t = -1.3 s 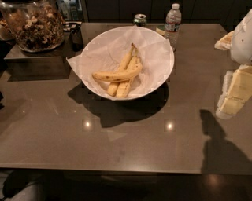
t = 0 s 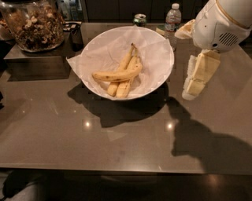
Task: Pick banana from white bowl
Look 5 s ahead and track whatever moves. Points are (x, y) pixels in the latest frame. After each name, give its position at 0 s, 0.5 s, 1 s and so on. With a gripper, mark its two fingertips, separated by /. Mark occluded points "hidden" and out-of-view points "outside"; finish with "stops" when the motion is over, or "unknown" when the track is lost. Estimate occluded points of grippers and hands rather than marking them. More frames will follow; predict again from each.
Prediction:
white robot gripper with padded fingers: (176, 35)/(187, 97) (161, 37)/(174, 94) (147, 39)/(162, 91) (146, 52)/(155, 83) (141, 64)/(146, 76) (130, 59)/(137, 80) (123, 55)/(132, 80) (119, 58)/(128, 82) (118, 62)/(126, 83) (118, 66)/(125, 85) (118, 71)/(123, 86)

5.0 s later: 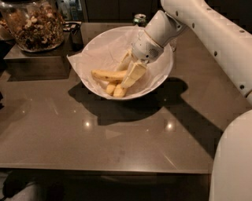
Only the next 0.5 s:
white robot gripper with padded fingers: (118, 71)/(123, 86) (123, 69)/(128, 82)

